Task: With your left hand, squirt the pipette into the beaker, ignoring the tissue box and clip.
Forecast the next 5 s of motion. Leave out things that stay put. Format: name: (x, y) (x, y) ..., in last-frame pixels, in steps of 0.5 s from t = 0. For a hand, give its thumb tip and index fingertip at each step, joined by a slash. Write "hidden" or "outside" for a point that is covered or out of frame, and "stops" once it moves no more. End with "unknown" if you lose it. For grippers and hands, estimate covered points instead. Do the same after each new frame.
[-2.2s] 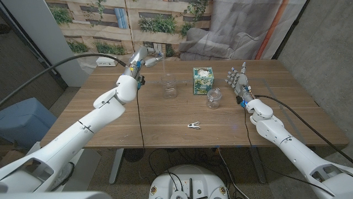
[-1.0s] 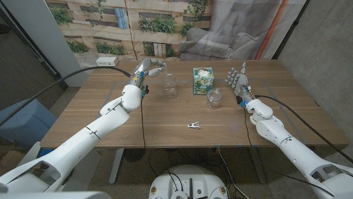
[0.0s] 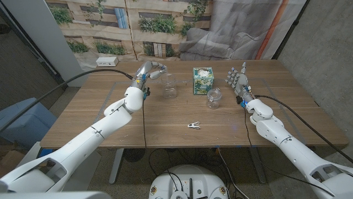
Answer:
left robot hand: (166, 71)/(166, 68) (167, 70)/(167, 68) (166, 71)/(166, 69) (164, 72)/(165, 70) (164, 72)/(164, 70) (164, 72)/(164, 70) (164, 72)/(164, 70) (164, 71)/(165, 69) (164, 71)/(164, 69) (164, 68)/(164, 65) (163, 64)/(163, 61)

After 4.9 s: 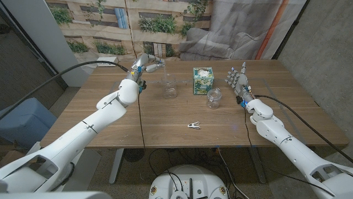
clear plastic pipette: (165, 71) (163, 69) (159, 65) (159, 61) (158, 62) (158, 66) (159, 70) (162, 74) (165, 78) (168, 82) (170, 88)
left robot hand: (163, 65)/(163, 61) (162, 62)/(162, 60) (157, 57)/(157, 55) (156, 54)/(156, 51) (155, 55)/(155, 51) (155, 58)/(155, 55) (156, 63)/(156, 60) (159, 67)/(159, 64) (162, 72)/(162, 68) (165, 76)/(165, 72) (167, 81)/(167, 77)

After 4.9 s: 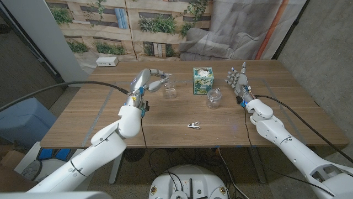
clear plastic pipette: (169, 87) (170, 91) (172, 93) stops
left robot hand: (167, 80)/(167, 76) (168, 84)/(168, 80) (169, 87)/(170, 83) stops

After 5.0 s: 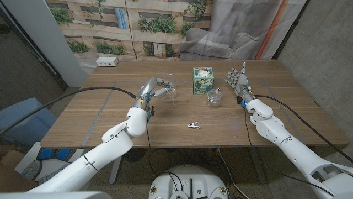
clear plastic pipette: (173, 95) (172, 93) (171, 92) (169, 93) (169, 98) (165, 110) stops
left robot hand: (172, 88)/(173, 85) (170, 87)/(172, 83) (169, 85)/(171, 81) (167, 87)/(168, 82) (165, 89)/(167, 84) (162, 90)/(163, 85) (160, 91)/(160, 86) (162, 98)/(162, 88) (163, 105)/(165, 91) (161, 103)/(162, 90) (158, 99)/(158, 88)

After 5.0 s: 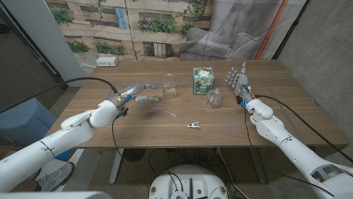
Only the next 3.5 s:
left robot hand: (158, 99)/(158, 88) (152, 91)/(151, 83) (147, 83)/(146, 78) (143, 79)/(141, 76) (140, 76)/(138, 75) (141, 73)/(140, 75) (141, 73)/(142, 76) (141, 73)/(142, 77)

